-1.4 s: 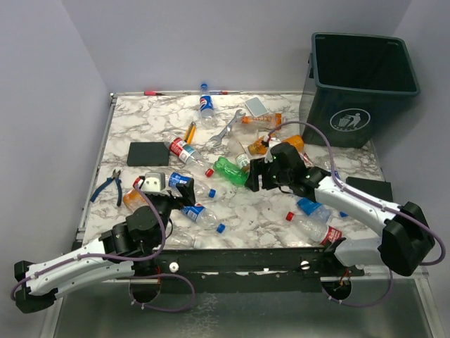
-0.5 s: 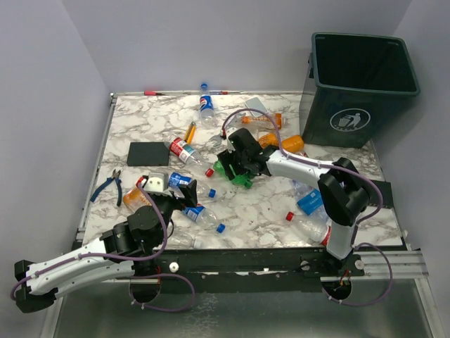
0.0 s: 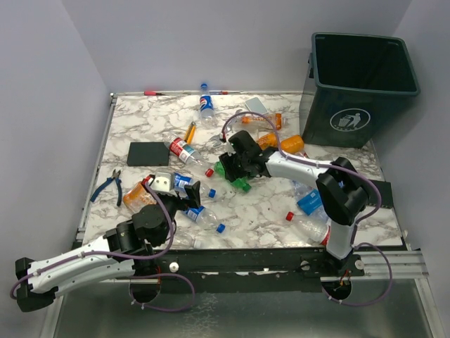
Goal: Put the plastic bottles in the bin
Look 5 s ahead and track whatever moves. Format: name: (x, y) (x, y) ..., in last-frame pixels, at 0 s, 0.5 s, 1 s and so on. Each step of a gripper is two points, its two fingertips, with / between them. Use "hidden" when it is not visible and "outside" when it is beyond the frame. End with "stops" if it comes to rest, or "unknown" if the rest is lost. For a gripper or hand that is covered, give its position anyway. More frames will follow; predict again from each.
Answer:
green plastic bottle: (232, 176) (233, 169) (234, 161) (235, 156) (234, 159) (236, 158) (240, 162) (247, 168) (323, 93) (341, 70) (338, 69)
robot's left gripper: (171, 177)/(198, 181) (186, 178)/(209, 185) (222, 185)/(239, 200) (231, 181)/(243, 191) (230, 177)/(243, 186) (236, 179)/(241, 183) (234, 182)/(239, 187) (240, 187)/(246, 193) (189, 161)/(214, 175) (154, 171)/(180, 174) (156, 172)/(183, 174)
robot's right gripper: (227, 177)/(237, 170) (236, 167)/(245, 165) (239, 154)/(242, 153) (238, 158)/(239, 156) (237, 163)/(238, 160) (237, 163)/(238, 159) (242, 163)/(251, 152) (231, 164)/(238, 158) (301, 79)/(321, 79) (370, 20)/(388, 32) (344, 35)/(368, 47)

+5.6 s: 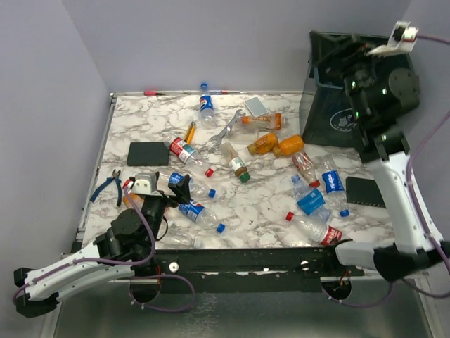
clear Pepsi bottle with blue cap: (199, 215) (199, 215) (199, 215) (198, 214) (197, 213) (197, 209) (204, 186) (205, 157) (207, 154) (219, 150) (231, 161)
robot's left gripper: (160, 172)/(188, 175) (164, 174)/(192, 176) (186, 190)/(210, 187) (183, 212)/(200, 199) (178, 216)/(195, 202) (193, 205)/(200, 200) (206, 178)/(211, 173) (206, 156)/(209, 152) (204, 155)/(207, 151) (190, 158)/(205, 153) (186, 141)/(210, 162)
robot's right gripper: (314, 32)/(340, 37) (264, 169)/(282, 168) (265, 186)/(280, 191) (261, 190)/(276, 193) (260, 188)/(273, 191) (260, 188)/(273, 191) (239, 197)/(249, 190) (229, 189)/(235, 183) (225, 192)/(227, 190) (240, 190)/(242, 188) (259, 190)/(263, 189)

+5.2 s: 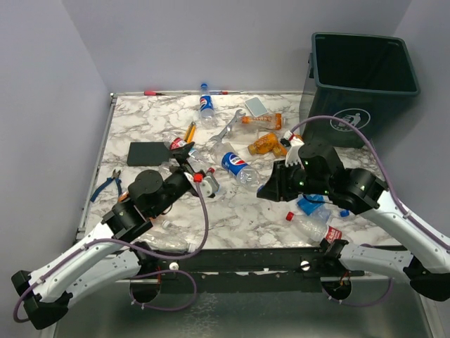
clear Pepsi bottle with blue cap: (236, 166) (229, 163) (228, 173) (229, 173) (229, 175) (242, 185) (248, 197) (262, 161) hidden hidden hidden
robot's left gripper: (196, 144)/(212, 170) (224, 161)/(226, 187) (225, 153)/(228, 169) (226, 155)/(228, 165) (231, 162)/(239, 174) (263, 202)/(267, 212) (265, 204)/(268, 213) (251, 187)/(262, 207) (188, 168)/(207, 180) (172, 171)/(192, 179) (166, 173)/(187, 176)
robot's right gripper: (260, 194)/(264, 192) (253, 189)/(258, 187) (253, 197)/(256, 194) (250, 198)/(260, 189) (273, 178)/(284, 163) (256, 172)/(265, 154) (245, 169)/(251, 158) (247, 158)/(249, 155) (369, 24)/(380, 27) (395, 13)/(403, 19) (364, 10)/(384, 25)

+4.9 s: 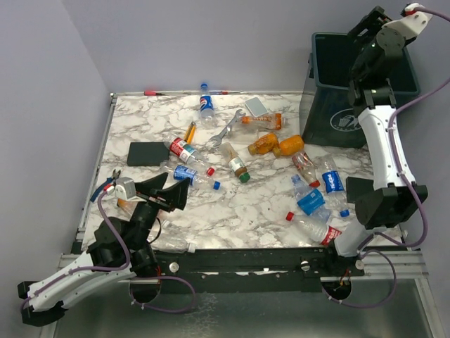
clear bottle with blue label: (190, 176) (190, 176) (190, 176) (190, 176) (190, 176) (189, 177) (189, 175) (191, 170) (192, 165) (193, 165) (216, 169)
robot's left gripper: (167, 173)/(188, 177) (160, 183)/(182, 177) (183, 178)/(210, 180) (188, 177)/(209, 191) (175, 181)/(195, 167) (170, 186)/(182, 166) (173, 182)/(180, 169) (178, 165)/(181, 157) (186, 162)/(189, 156) (186, 164)/(190, 157) (171, 150)/(193, 143)
robot's right gripper: (365, 15)/(386, 30) (286, 96)/(297, 91) (254, 186)/(264, 187) (262, 189)/(273, 189) (266, 190)/(277, 189) (267, 191)/(278, 191) (267, 192)/(277, 192) (239, 205)/(249, 198) (217, 188)/(228, 182) (217, 190)/(220, 188) (239, 189)/(244, 187)

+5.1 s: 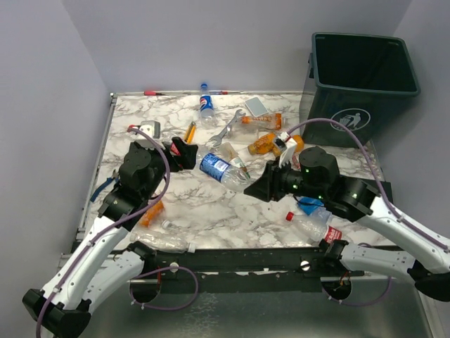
clear bottle with blue label: (220, 170) (224, 171) (227, 176) (227, 186) (237, 187) (250, 189) (252, 183) (282, 147) (362, 40) hidden hidden
robot's left gripper: (172, 146)/(197, 146) (212, 165)/(221, 193) (221, 170)/(223, 197) (218, 165)/(222, 187) (224, 175)/(229, 189) (256, 201)/(261, 213) (259, 201)/(263, 212) (229, 173)/(247, 193) (196, 171)/(217, 185) (191, 176)/(211, 188) (181, 176)/(204, 179)
robot's right gripper: (246, 190)/(251, 187) (264, 199)/(270, 196) (253, 193)/(259, 189) (252, 198)/(256, 194) (252, 186)/(264, 172) (259, 166)/(271, 153) (247, 157)/(251, 152) (282, 109)/(289, 107) outside (393, 17)/(410, 30) (356, 6)/(379, 19)

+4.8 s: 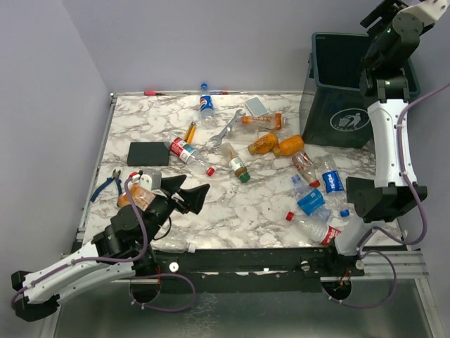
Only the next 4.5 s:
clear bottle with red label: (316, 229) (316, 229) (316, 229) (316, 229) (316, 229) (316, 229) (317, 230) (317, 230) (288, 205) (255, 222)
robot's left gripper: (186, 175)/(208, 184) (182, 178)/(207, 178) (207, 184)/(231, 187) (230, 211)/(250, 210) (280, 218)/(294, 218) (287, 220)/(297, 218) (291, 214)/(298, 212) (290, 215)/(295, 214) (260, 177)/(265, 178) (234, 194)/(238, 201)
robot's right gripper: (379, 4)/(400, 20) (291, 81)/(310, 79) (283, 174)/(300, 178) (288, 186)/(306, 195) (300, 173)/(315, 183) (305, 170)/(319, 179) (307, 170)/(321, 179) (307, 170)/(321, 179) (284, 179)/(300, 181) (266, 185)/(274, 174)

